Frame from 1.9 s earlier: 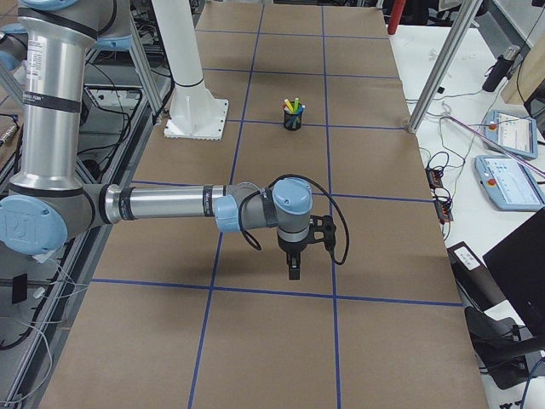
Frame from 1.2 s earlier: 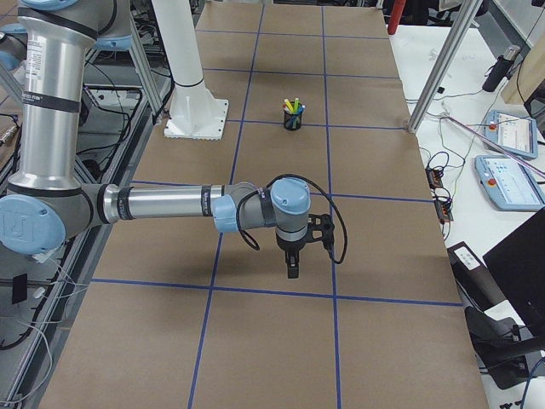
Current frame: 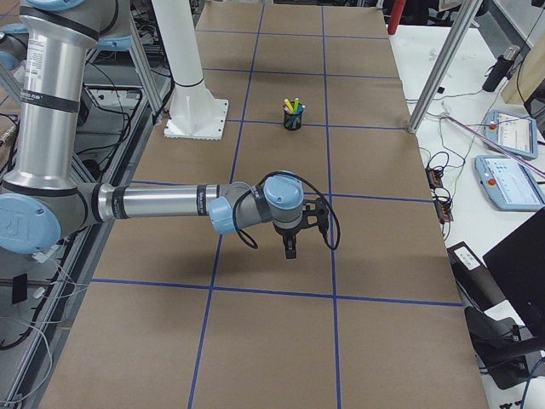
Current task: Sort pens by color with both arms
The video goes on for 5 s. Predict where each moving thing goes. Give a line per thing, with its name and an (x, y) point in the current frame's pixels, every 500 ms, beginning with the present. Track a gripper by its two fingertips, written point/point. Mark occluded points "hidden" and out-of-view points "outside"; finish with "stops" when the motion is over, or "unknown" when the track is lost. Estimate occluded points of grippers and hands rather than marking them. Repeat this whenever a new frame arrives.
robot's right gripper: (288, 224)/(291, 252) (308, 164)/(305, 188) (309, 116)/(303, 133) (300, 99)/(297, 111) (305, 98)/(303, 109) (309, 100)/(306, 110) (306, 106)/(304, 114) (303, 106)/(302, 113) (303, 106)/(302, 112) (303, 107)/(302, 112) (303, 105)/(303, 107)

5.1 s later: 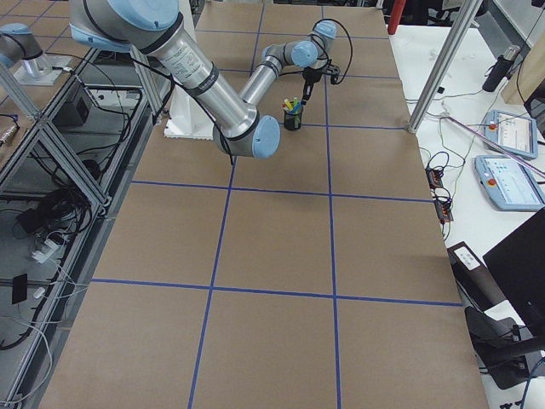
blue pen: (295, 111) (314, 110) (333, 110) (350, 112) (361, 122) (371, 132) (373, 136) (371, 137) (367, 140) (361, 144) (357, 147)
robot's right gripper: (304, 102)/(303, 105) (311, 94)/(311, 96) (336, 85)/(335, 87) (357, 104)/(357, 107) (372, 114)/(372, 117) (373, 126)/(374, 129) (372, 132)/(372, 135) (369, 132)/(370, 135) (366, 129)/(366, 132) (360, 124)/(361, 132) (351, 114)/(353, 131)

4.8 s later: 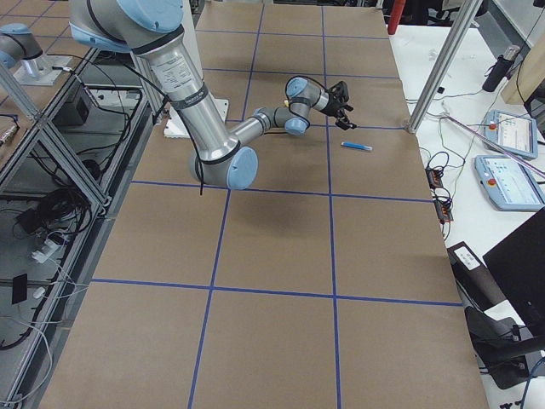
robot's left gripper: outside/(295, 0) (307, 5)/(309, 9) (308, 28)/(314, 32) (299, 49)/(306, 57) (300, 64)/(306, 75) (300, 83)/(306, 98) (293, 93)/(298, 110) (287, 98)/(292, 114) (286, 101)/(289, 114) (285, 105)/(288, 113) (285, 105)/(286, 108)
robot's right gripper: (354, 112)/(356, 127) (350, 121)/(351, 140) (348, 146)/(348, 166) (348, 167)/(347, 189) (346, 178)/(346, 201) (345, 185)/(343, 209) stops

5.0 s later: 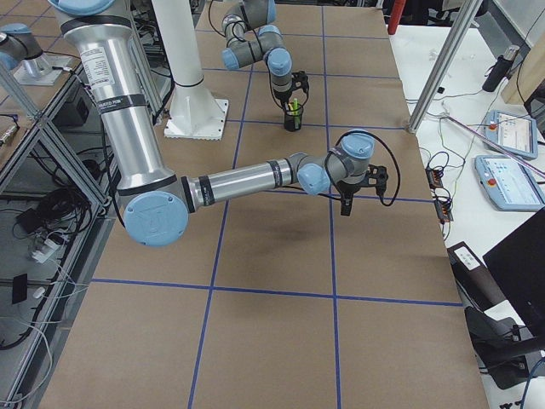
red and white marker: (290, 117) (288, 109) (287, 102) (317, 105) (345, 109) (364, 118) (362, 122) (359, 126) hidden hidden (356, 135)
robot's left gripper: (285, 106)/(286, 109) (283, 94)/(284, 97) (280, 87)/(280, 90) (299, 83)/(300, 86) (340, 100)/(340, 102) (358, 110)/(359, 112) (359, 113)/(359, 115) (354, 117)/(354, 119) (349, 112)/(351, 120) (345, 89)/(347, 98) (333, 53)/(332, 60)
robot's right gripper: (346, 189)/(344, 213) (347, 186)/(346, 209) (348, 185)/(347, 208) (348, 185)/(347, 208) (349, 183)/(348, 206) (351, 181)/(350, 204) (351, 181)/(350, 203) (351, 182)/(350, 205) (353, 181)/(353, 203) (358, 155)/(355, 175) (344, 114)/(338, 133)

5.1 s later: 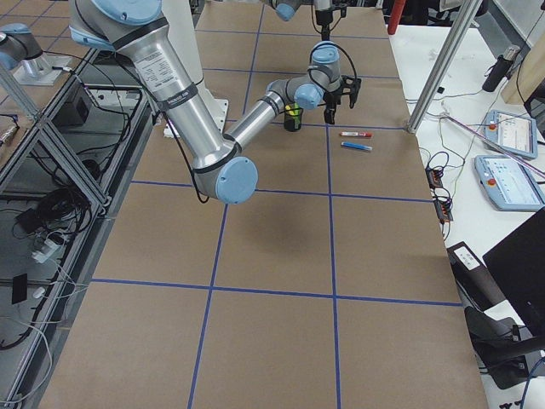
robot's left gripper: (329, 46)/(328, 53) (319, 29)/(317, 35) (311, 24)/(309, 30) stops
robot's right gripper: (339, 106)/(333, 125) (317, 86)/(312, 101) (306, 85)/(305, 95) (299, 89)/(300, 96) (297, 97)/(299, 102) (298, 100)/(300, 104) (299, 102)/(301, 105) (300, 104)/(300, 104) (304, 99)/(304, 99) (303, 98)/(305, 102) (299, 100)/(301, 105)

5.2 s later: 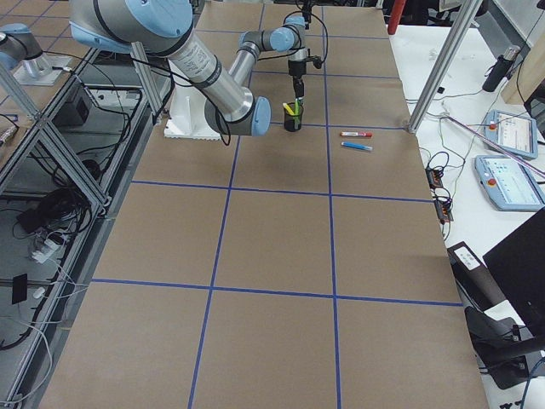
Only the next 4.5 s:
green highlighter: (295, 112) (296, 113) (296, 113) (303, 106) (315, 91) (334, 79) (361, 81) (372, 91) (369, 100) (365, 110)
robot's right gripper: (298, 101)/(300, 105) (296, 102)/(298, 106) (298, 103)/(298, 105) (302, 97)/(303, 99) (312, 79)/(312, 80) (331, 62)/(332, 64) (359, 68)/(359, 70) (369, 84)/(370, 86) (364, 98)/(364, 100) (360, 103)/(360, 105)

